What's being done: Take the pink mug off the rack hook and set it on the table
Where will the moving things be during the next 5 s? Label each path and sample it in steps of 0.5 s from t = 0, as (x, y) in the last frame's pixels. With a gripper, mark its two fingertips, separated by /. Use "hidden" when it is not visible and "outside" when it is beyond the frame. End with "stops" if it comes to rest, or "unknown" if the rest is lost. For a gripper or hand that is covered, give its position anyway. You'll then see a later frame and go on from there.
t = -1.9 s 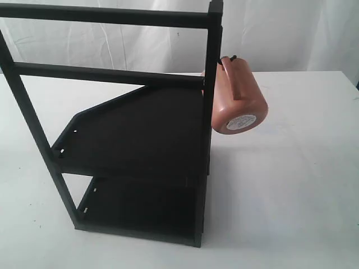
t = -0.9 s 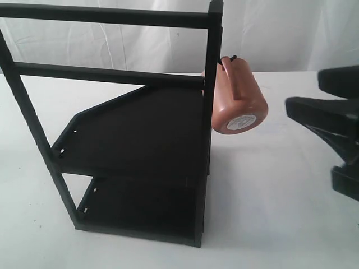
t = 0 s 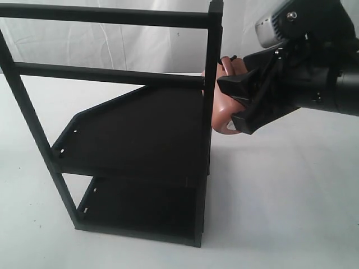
pink mug: (236, 95) (233, 94) (231, 92) (232, 87) (289, 75) (288, 101) (280, 119) (287, 97) (281, 108) (278, 112) (279, 114)
robot's right gripper: (219, 85)/(244, 63) (222, 82)/(242, 66) (221, 83)/(233, 75) (229, 75)/(235, 70) (286, 70)/(294, 65) (286, 101)/(294, 98) (276, 121)/(283, 119) (286, 91)/(292, 91) (274, 106)/(280, 106) (272, 127)/(278, 126) (271, 133)/(277, 132)

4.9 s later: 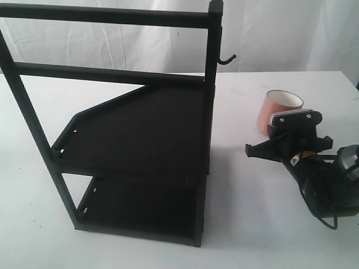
robot's right gripper: (271, 132)/(277, 131) (264, 139)/(269, 137) (262, 141)/(273, 138) (260, 148)/(279, 143) (267, 150)/(288, 145) (283, 147)/(306, 146) (319, 100)/(348, 100) outside outside outside outside

